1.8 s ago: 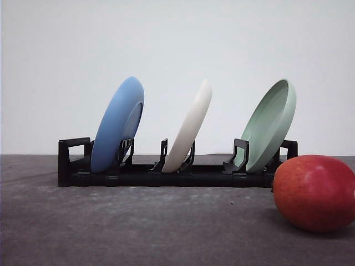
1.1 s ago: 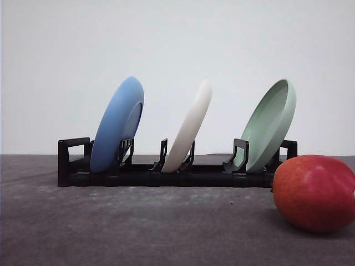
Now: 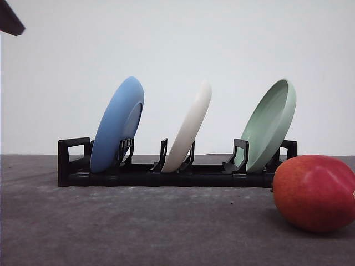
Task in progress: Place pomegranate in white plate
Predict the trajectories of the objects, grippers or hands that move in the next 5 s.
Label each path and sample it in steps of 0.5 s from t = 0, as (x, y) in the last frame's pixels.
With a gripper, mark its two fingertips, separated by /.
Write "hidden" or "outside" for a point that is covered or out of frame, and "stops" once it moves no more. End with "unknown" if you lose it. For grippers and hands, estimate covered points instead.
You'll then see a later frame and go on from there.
white plate: (188, 126) (188, 126) (188, 126) (185, 120) (183, 114) (176, 100) (164, 73) (160, 119) (155, 165) (163, 218) (163, 218)
robot's left gripper: (22, 30)/(24, 30) (58, 7)/outside (167, 70)/(184, 67) (200, 121)/(219, 122) (209, 120)/(209, 120) (200, 71)/(200, 71) (186, 29)/(187, 29) (159, 62)/(159, 62) (161, 186)/(161, 187) (150, 222)/outside (136, 142)/(148, 146)

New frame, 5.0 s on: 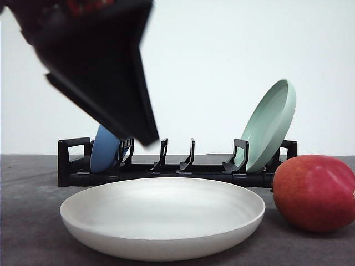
red pomegranate: (316, 193) (316, 193) (316, 193) (316, 193) (316, 193) (269, 181) (220, 168) (177, 167) (168, 183) stops
robot's left gripper: (136, 142)/(148, 146) (35, 113)/(56, 106) outside/(15, 66) outside/(3, 73) stops
robot's right gripper: outside outside (337, 38)/outside (291, 116)/(333, 131) (280, 188)/(328, 191) (283, 173)/(321, 178) (181, 97)/(211, 111) (142, 179)/(176, 184) (131, 195)/(180, 199) (151, 68)/(190, 88) (267, 104)/(300, 117)

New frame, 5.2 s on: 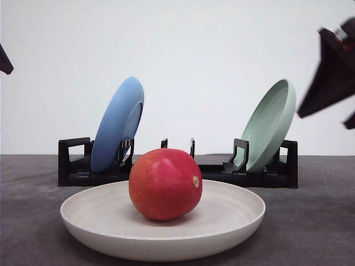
robot's left gripper: outside/(4, 72) outside outside outside outside stops
robot's right gripper: (304, 116)/(339, 127) (342, 124)/(345, 125) (342, 124)/(345, 125) (342, 124)/(345, 125) (342, 124)/(345, 125) (342, 124)/(345, 124) outside outside outside stops

